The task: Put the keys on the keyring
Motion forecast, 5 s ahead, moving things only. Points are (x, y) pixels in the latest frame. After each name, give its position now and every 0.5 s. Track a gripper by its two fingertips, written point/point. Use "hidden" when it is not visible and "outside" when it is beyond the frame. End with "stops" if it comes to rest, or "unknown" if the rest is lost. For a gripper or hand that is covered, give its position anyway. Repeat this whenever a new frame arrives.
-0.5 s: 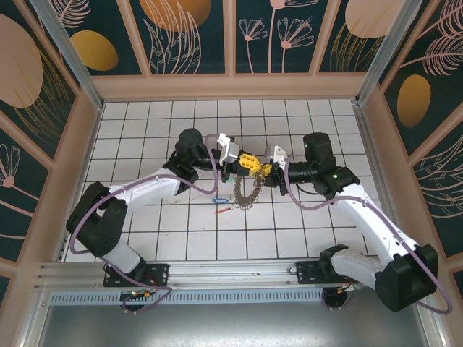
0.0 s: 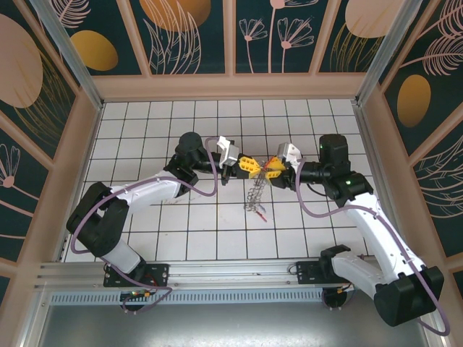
metal keyring disc with colored tags: (256, 191) (257, 191) (257, 191) (258, 191) (258, 189) (258, 187) (258, 189) (258, 184) (263, 182) (264, 157) (265, 131)
key with red tag: (268, 163) (267, 164) (266, 165) (265, 166) (265, 167) (264, 168) (262, 167) (256, 162) (254, 160) (258, 135) (263, 109)
robot's left gripper: (259, 169)/(259, 169) (258, 174)/(258, 174) (259, 172)/(259, 173) (259, 172)/(259, 173) (259, 172)/(259, 172) (259, 174)/(258, 174) (259, 171)/(259, 171) (256, 168)/(256, 168) (244, 168)/(243, 176) (224, 150)/(227, 158) (157, 126)/(185, 131)
robot's right gripper: (264, 174)/(266, 166) (266, 180)/(269, 169) (266, 185)/(270, 173) (263, 185)/(266, 173) (261, 182)/(262, 178) (265, 177)/(265, 176) (268, 173)/(268, 173) (263, 167)/(263, 167) (265, 156)/(265, 156) (273, 133)/(273, 133) (271, 94)/(271, 94)

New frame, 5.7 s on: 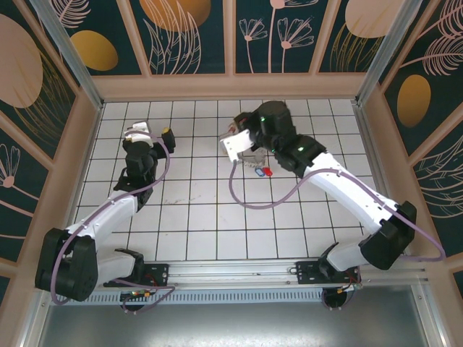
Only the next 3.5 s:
metal keyring disc with colored tags: (245, 149) (179, 187) (216, 181) (229, 175) (237, 172) stops
key with red tag: (233, 128) (192, 162) (227, 159) (239, 156) (247, 154) stops
robot's left gripper: (137, 135)/(164, 130) (116, 135)/(143, 127) (112, 142)/(139, 133) (121, 144)/(147, 138) (108, 148)/(136, 140) (111, 160)/(137, 152) (129, 162)/(154, 160) (126, 158)/(151, 155)
robot's right gripper: (236, 119)/(236, 119) (191, 162)/(191, 162) (219, 159)/(219, 159) (252, 159)/(253, 155) (269, 138)/(284, 119) (314, 151)/(342, 152) (312, 167)/(337, 169) (315, 154)/(339, 158)

